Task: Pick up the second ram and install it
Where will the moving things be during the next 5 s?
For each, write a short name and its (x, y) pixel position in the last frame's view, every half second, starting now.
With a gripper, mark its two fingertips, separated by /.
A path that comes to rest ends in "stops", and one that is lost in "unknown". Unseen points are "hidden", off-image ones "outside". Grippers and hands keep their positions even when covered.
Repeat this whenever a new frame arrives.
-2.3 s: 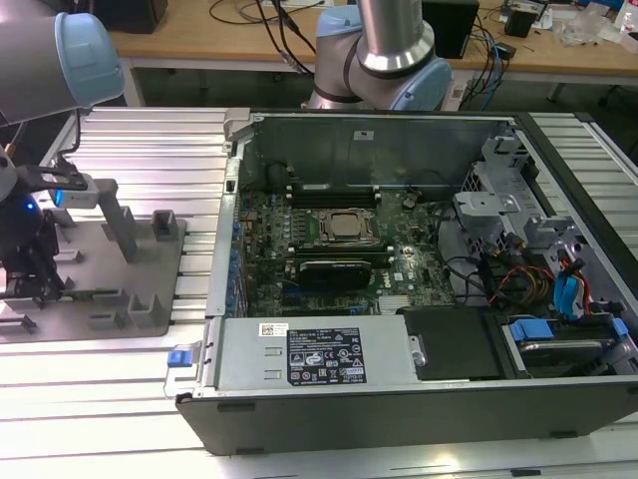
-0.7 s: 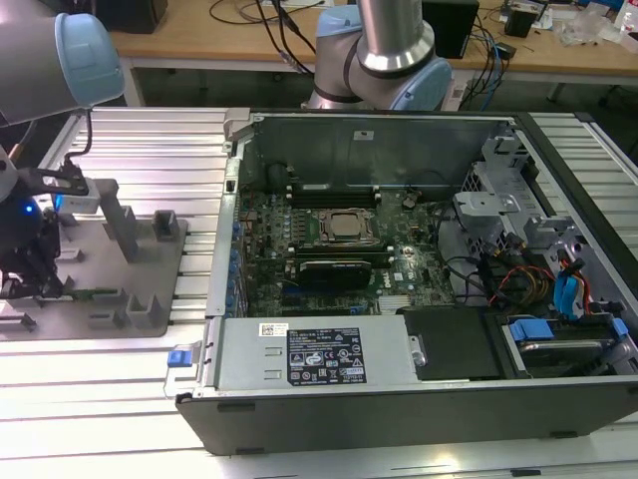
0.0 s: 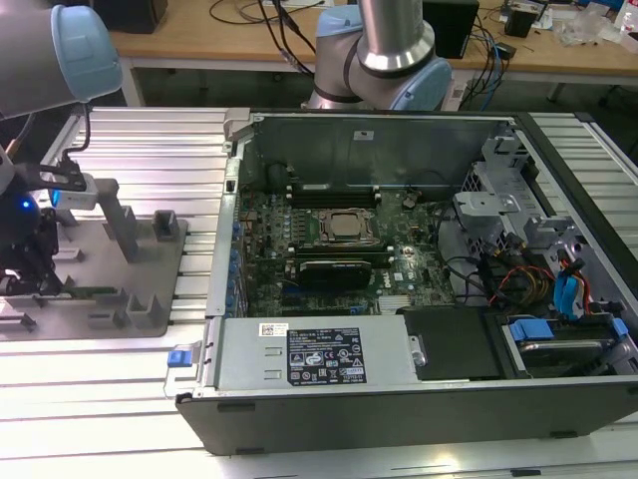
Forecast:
green RAM stick: (62, 292) (61, 291) (54, 281) (49, 271) (42, 256) (34, 240) (27, 225) (24, 215) (22, 208) (19, 198) (17, 186)
gripper: (63, 302)/(63, 302) (62, 301)/(62, 301) (54, 291)/(54, 291) (47, 281)/(47, 281) (40, 274)/(40, 274) (25, 255)/(25, 255) (13, 240)/(13, 240) (6, 231)/(6, 231) (0, 224)/(0, 224) outside outside

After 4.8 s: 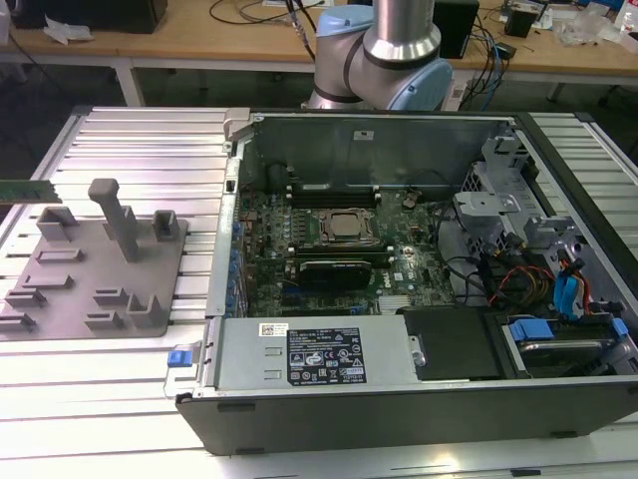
green RAM stick: (18, 192) (15, 177) (13, 162) (13, 155) (14, 153) (23, 152) (36, 152) (46, 152) (64, 152) (85, 153) (109, 153)
gripper: outside outside outside outside outside outside (22, 175)/(22, 175) (42, 175)/(42, 175) (65, 174)/(65, 174) (91, 174)/(91, 174) (110, 173)/(110, 173)

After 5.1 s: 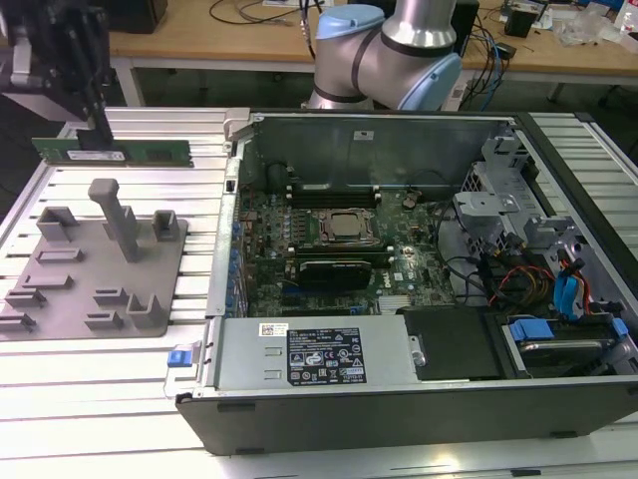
green RAM stick: (114, 153) (152, 153) (190, 155) (230, 157) (266, 160) (302, 163) (337, 167) (358, 170) (358, 173) (358, 176) (354, 181)
gripper: (114, 173)/(114, 173) (148, 173)/(148, 173) (194, 173)/(194, 173) (221, 173)/(221, 173) (265, 176)/(265, 176) (295, 178)/(295, 178) (323, 180)/(323, 180) (348, 182)/(348, 182) (347, 183)/(347, 183) (344, 186)/(344, 186) (341, 187)/(341, 187)

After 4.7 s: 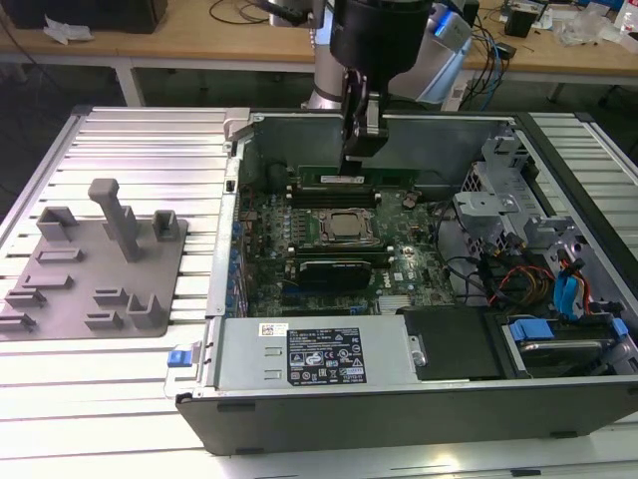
green RAM stick: (358, 178) (352, 184) (347, 191) (345, 200) (345, 207) (344, 213) (343, 216) (343, 216) (343, 220) (344, 226) (344, 231)
gripper: (344, 186)/(344, 186) (338, 190)/(338, 190) (336, 196)/(336, 196) (335, 206)/(335, 206) (334, 213)/(334, 213) (333, 219)/(333, 219) (333, 221)/(333, 221) (333, 221)/(333, 221) (333, 221)/(333, 221) (333, 227)/(333, 227) (333, 233)/(333, 233)

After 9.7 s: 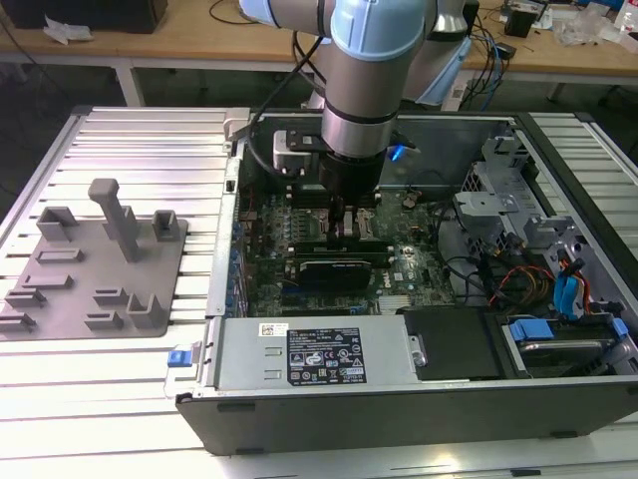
gripper: (333, 251)/(333, 252) (333, 244)/(334, 248) (341, 243)/(342, 247) (349, 243)/(350, 247) (351, 245)/(351, 245) (351, 242)/(351, 242) (350, 242)/(350, 242) (350, 242)/(350, 242) (350, 242)/(350, 242) (373, 242)/(373, 242) (381, 242)/(381, 242)

